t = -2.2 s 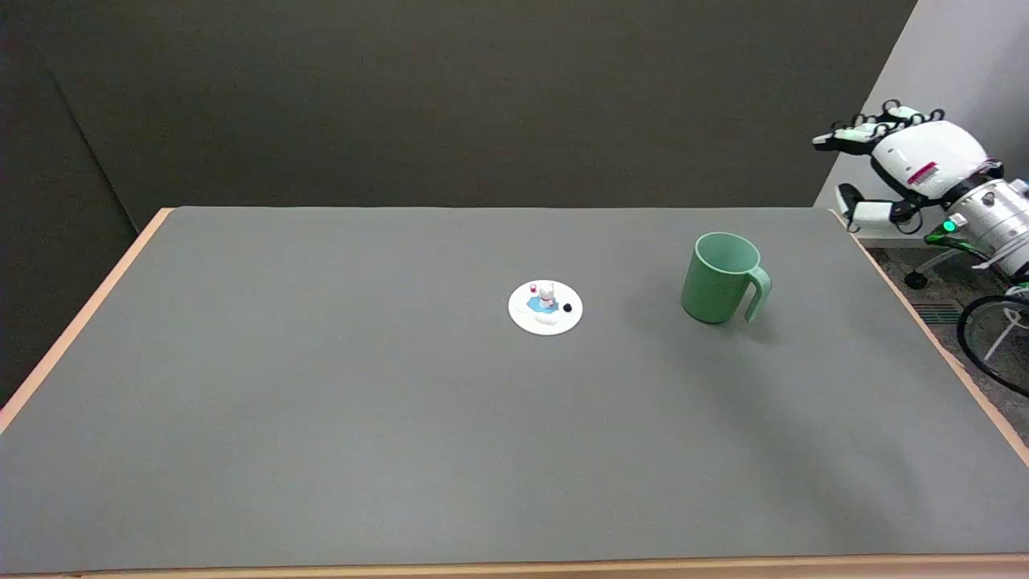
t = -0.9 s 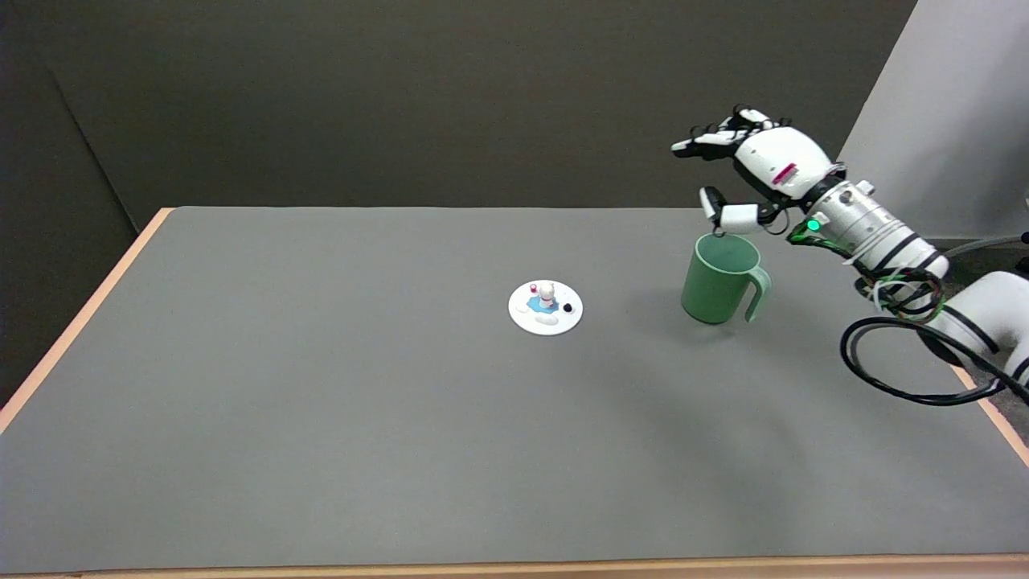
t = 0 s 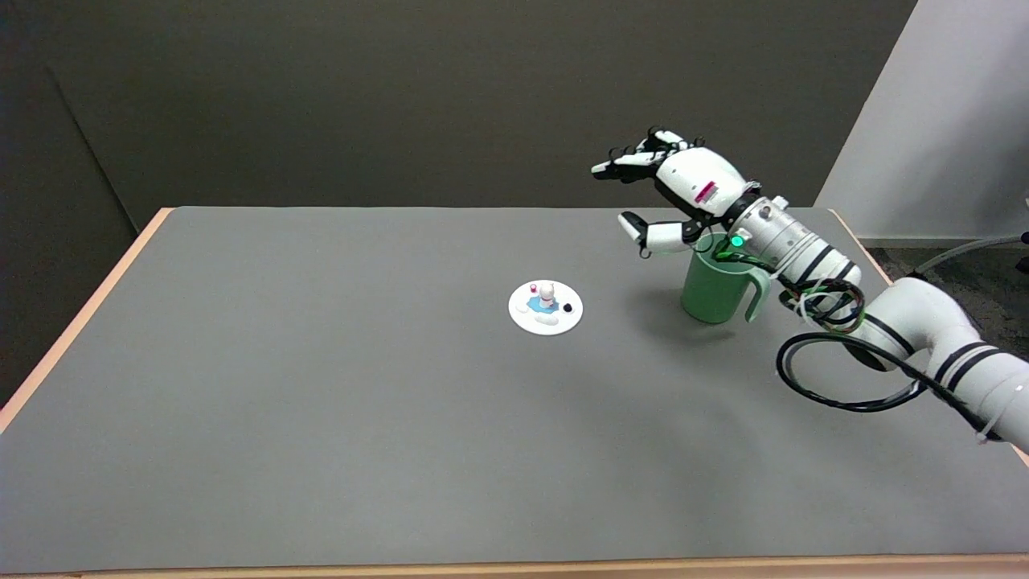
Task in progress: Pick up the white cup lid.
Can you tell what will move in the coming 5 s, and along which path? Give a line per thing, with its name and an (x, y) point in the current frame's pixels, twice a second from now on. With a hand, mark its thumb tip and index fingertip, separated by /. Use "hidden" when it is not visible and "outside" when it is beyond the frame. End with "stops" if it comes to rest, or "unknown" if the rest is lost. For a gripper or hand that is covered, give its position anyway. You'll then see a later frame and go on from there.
white five-fingered robot hand: (622, 214)/(593, 172) (596, 227)/(565, 186) (574, 240)/(540, 202) (560, 257)/(526, 220) (555, 272)/(522, 237) (556, 285)/(524, 250) (556, 294)/(524, 260) (555, 301)/(523, 267) (555, 303)/(525, 275) (552, 306)/(536, 289) (551, 307)/(544, 299)

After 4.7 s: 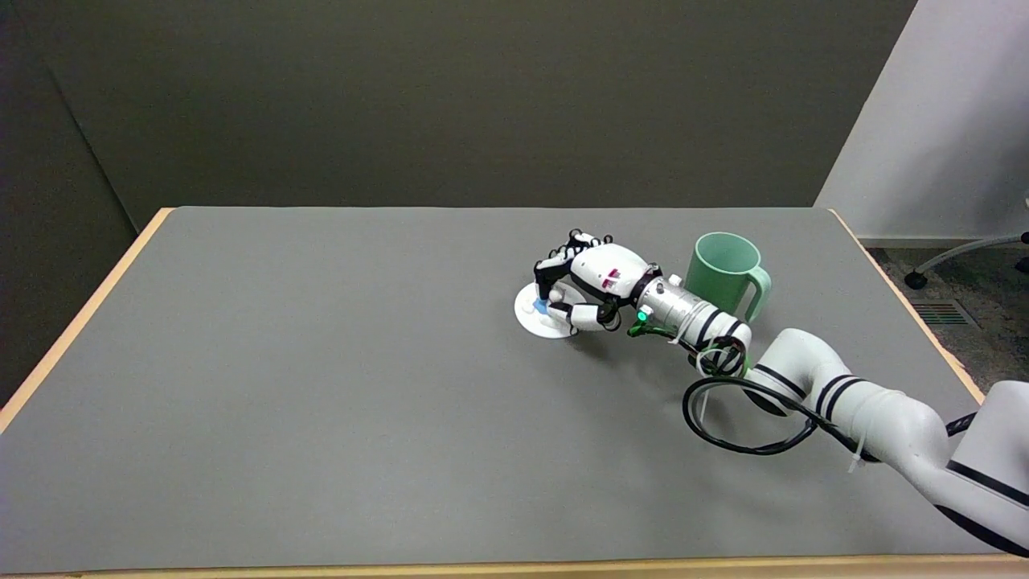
white five-fingered robot hand: (550, 307)/(543, 298) (551, 307)/(545, 299) (555, 307)/(548, 301) (561, 293)/(561, 286) (561, 283)/(564, 277) (569, 287)/(561, 272) (577, 291)/(558, 267) (574, 298)/(553, 272) (569, 299)/(551, 275) (576, 301)/(559, 283) (574, 303)/(558, 283)

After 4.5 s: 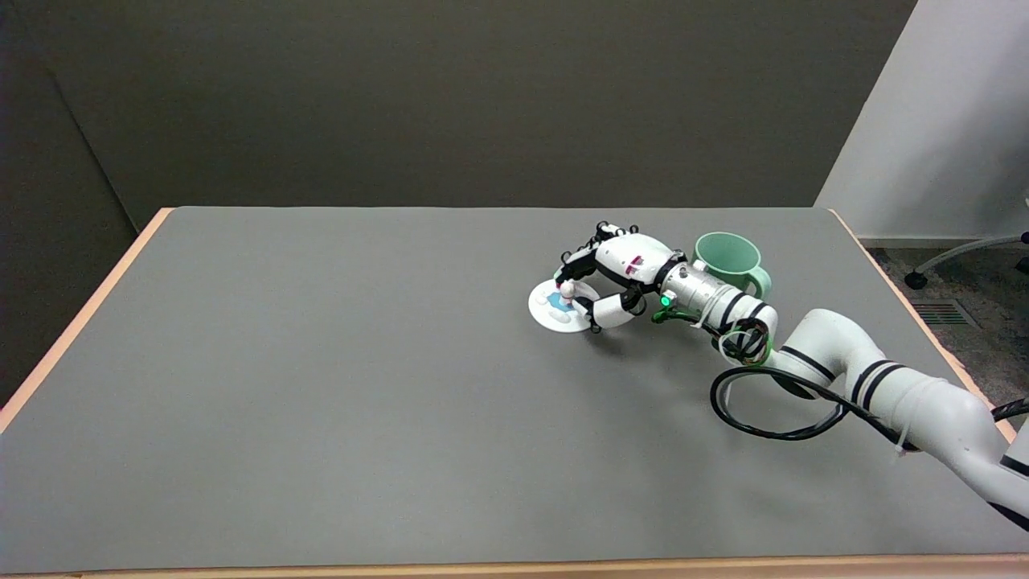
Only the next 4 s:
white cup lid: (564, 306) (564, 306) (564, 306) (564, 306) (564, 306) (569, 306) (584, 301) (584, 298) (592, 289)
white five-fingered robot hand: (576, 301)/(559, 283) (574, 303)/(558, 283) (572, 305)/(556, 283) (571, 307)/(555, 283) (571, 309)/(555, 283) (574, 304)/(561, 288) (579, 296)/(577, 283) (580, 294)/(577, 280) (588, 285)/(587, 272)

